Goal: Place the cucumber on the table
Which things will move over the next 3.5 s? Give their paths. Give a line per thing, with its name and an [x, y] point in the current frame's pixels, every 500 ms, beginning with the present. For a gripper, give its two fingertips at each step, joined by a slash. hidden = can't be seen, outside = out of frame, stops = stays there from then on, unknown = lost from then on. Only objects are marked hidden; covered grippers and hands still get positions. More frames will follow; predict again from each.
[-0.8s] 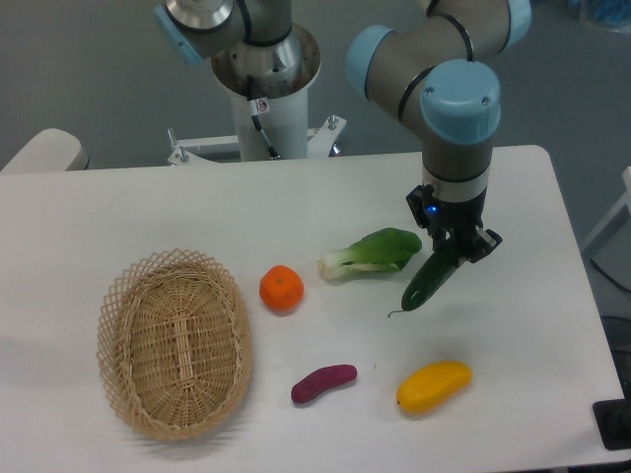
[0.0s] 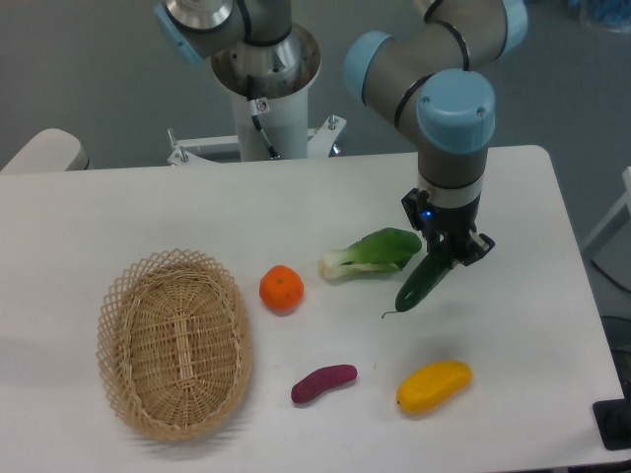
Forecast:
dark green cucumber: [425, 277] [381, 307] [337, 337] [349, 380] [370, 392] [369, 384] [364, 374] [364, 371]
black two-finger gripper: [430, 250]/[453, 265] [381, 282]/[404, 292] [331, 313]/[356, 319] [342, 355]/[369, 360] [364, 365]/[390, 371] [360, 354]/[412, 376] [378, 328]/[443, 362] [414, 303]/[471, 340]

